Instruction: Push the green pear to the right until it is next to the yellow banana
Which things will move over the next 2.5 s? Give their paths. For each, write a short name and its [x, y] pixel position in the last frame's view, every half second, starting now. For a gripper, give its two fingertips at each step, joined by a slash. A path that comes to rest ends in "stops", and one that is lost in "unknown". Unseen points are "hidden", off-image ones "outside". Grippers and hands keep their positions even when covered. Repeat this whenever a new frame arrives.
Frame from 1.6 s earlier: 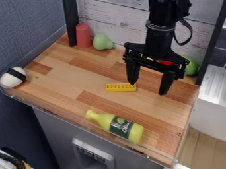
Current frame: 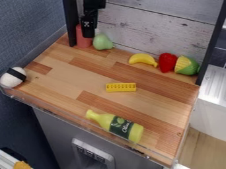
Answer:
green pear: [103, 42] [103, 42] [105, 44] [112, 49] [119, 54] [121, 55]
black robot gripper: [89, 37]/[91, 27] [88, 47]/[89, 34] [89, 55]/[91, 41] [94, 61]/[96, 45] [95, 58]/[99, 44] [96, 58]/[101, 44]

